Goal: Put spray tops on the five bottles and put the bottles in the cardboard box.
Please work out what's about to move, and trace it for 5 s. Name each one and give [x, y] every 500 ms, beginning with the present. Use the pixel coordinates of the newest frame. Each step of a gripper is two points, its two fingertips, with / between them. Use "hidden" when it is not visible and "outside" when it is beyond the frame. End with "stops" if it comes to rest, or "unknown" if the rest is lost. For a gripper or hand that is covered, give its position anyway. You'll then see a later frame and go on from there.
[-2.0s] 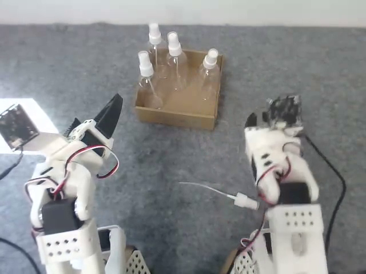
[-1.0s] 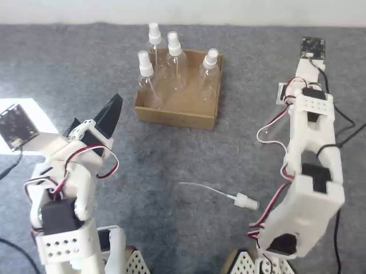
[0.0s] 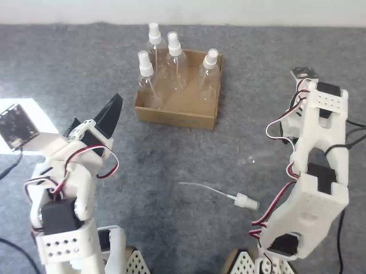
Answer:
clear plastic bottle: [268, 156] [267, 159] [262, 151] [261, 151] hidden hidden hidden hidden hidden hidden hidden
right gripper: [285, 142]/[304, 142] [290, 145]/[309, 140] [276, 147]/[294, 137] [252, 150]/[274, 136] [246, 158]/[270, 140] [250, 160]/[273, 143] [250, 162]/[273, 143] [252, 165]/[272, 144] [254, 168]/[272, 147] [254, 168]/[272, 151] [253, 157]/[272, 146]

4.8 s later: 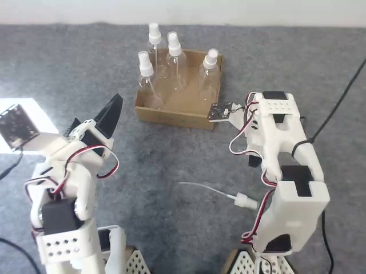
clear plastic bottle: hidden hidden hidden [270, 123] [292, 127] [314, 131] [328, 136] [336, 141] stops
left gripper: [76, 118]/[118, 94] [76, 118]/[118, 94] [76, 118]/[118, 94] [82, 121]/[124, 99] [109, 135]/[152, 126] [137, 150]/[181, 153] [174, 167]/[206, 185] [213, 184]/[228, 216] [229, 190]/[239, 219] [239, 193]/[245, 217] [244, 195]/[245, 211]
right gripper: [253, 166]/[271, 153] [253, 143]/[274, 135] [252, 121]/[276, 117] [257, 103]/[284, 104] [284, 106]/[309, 113] [311, 108]/[335, 122] [333, 112]/[351, 130] [347, 116]/[360, 138] stops

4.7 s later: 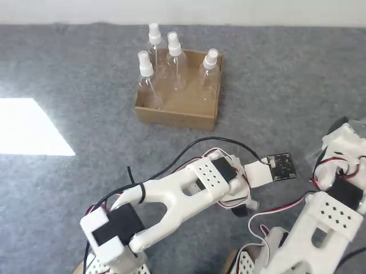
clear plastic bottle: [336, 142] [336, 142] [334, 141] [333, 140] [331, 140] [328, 139] [325, 139] [325, 139] [325, 139] [325, 139] [305, 134]
white spray top with tube: [233, 197] [233, 197] [212, 188] [191, 178] [170, 169] [156, 178] [145, 185] [148, 186] [148, 187] [147, 187] [144, 173]
left gripper: [241, 194]/[246, 216] [245, 196]/[245, 207] [222, 185]/[224, 197] [200, 174]/[203, 186] [177, 163]/[182, 176] [160, 170]/[168, 181] [148, 175]/[157, 186] [152, 179]/[162, 188] [152, 182]/[159, 194] [151, 183]/[156, 193] [148, 167]/[156, 176]
right gripper: [346, 117]/[360, 139] [346, 117]/[360, 139] [343, 116]/[358, 137] [341, 115]/[356, 135] [338, 114]/[354, 134] [334, 114]/[351, 133] [330, 114]/[348, 132] [330, 114]/[348, 132] [330, 114]/[348, 132] [330, 114]/[348, 132] [305, 107]/[326, 123]

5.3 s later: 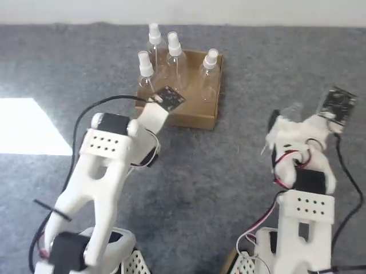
clear plastic bottle: [282, 131] [255, 131] [230, 120] [206, 130] [200, 143] [193, 149] [187, 156] [185, 157] [186, 157] [187, 155] [188, 154]
white spray top with tube: [136, 163] [129, 159] [129, 127] [117, 113] [106, 95] [117, 96] [128, 98] [142, 103] [170, 121] [178, 127] [180, 131]
left gripper: [142, 151]/[153, 160] [131, 138]/[145, 143] [124, 117]/[141, 121] [105, 104]/[125, 102] [93, 88]/[116, 79] [101, 90]/[126, 81] [109, 92]/[136, 82] [126, 95]/[152, 90] [158, 110]/[181, 112] [167, 117]/[189, 120] [170, 121]/[197, 128]
right gripper: [276, 110]/[300, 122] [241, 116]/[268, 122] [214, 108]/[243, 108] [190, 124]/[218, 118] [183, 138]/[210, 127] [176, 147]/[200, 133] [168, 156]/[190, 138] [167, 159]/[187, 139] [168, 160]/[189, 138] [171, 158]/[192, 136] [172, 156]/[193, 133]

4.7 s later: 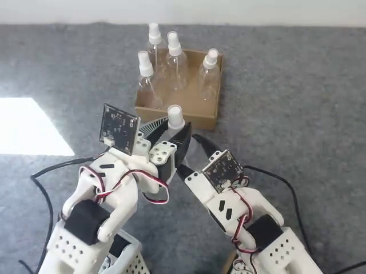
clear plastic bottle: [188, 154] [188, 153] [191, 150] [198, 140] [210, 125] [212, 110] [194, 85] [199, 77] [198, 84] [198, 89] [199, 97]
white spray top with tube: [179, 127] [181, 133] [185, 133] [196, 123] [212, 108] [216, 92] [195, 64] [201, 59] [198, 67] [198, 73] [200, 82]
left gripper: [168, 118]/[190, 122] [171, 123]/[202, 133] [165, 124]/[205, 137] [144, 117]/[190, 128] [113, 107]/[157, 101] [92, 103]/[133, 89] [68, 103]/[105, 79] stops
right gripper: [172, 156]/[193, 135] [172, 156]/[192, 133] [174, 152]/[195, 129] [181, 143]/[205, 121] [192, 115]/[223, 102] [193, 94]/[229, 84] [174, 70]/[204, 59] [185, 63]/[210, 57] [184, 72]/[208, 66] [184, 78]/[207, 72] [186, 87]/[208, 81]

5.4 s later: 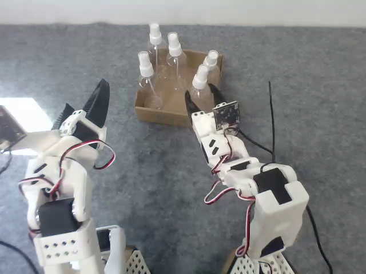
white spray top with tube: [201, 85] [200, 86] [201, 89] [203, 91] [206, 92] [208, 92] [208, 88] stops
left gripper: [67, 103]/[104, 79] [67, 103]/[104, 79] [67, 103]/[104, 79] [67, 103]/[104, 79] [67, 103]/[104, 79] [67, 103]/[104, 79] [67, 103]/[104, 79] [67, 103]/[103, 79] [66, 102]/[101, 80] [66, 100]/[90, 85] [66, 98]/[79, 90]
right gripper: [187, 90]/[209, 83] [187, 91]/[209, 84] [187, 93]/[210, 86] [189, 95]/[212, 87] [190, 96]/[215, 88] [192, 96]/[218, 88] [194, 97]/[225, 89] [197, 96]/[232, 90] [199, 101]/[232, 95] [199, 105]/[220, 101] [199, 109]/[207, 107]

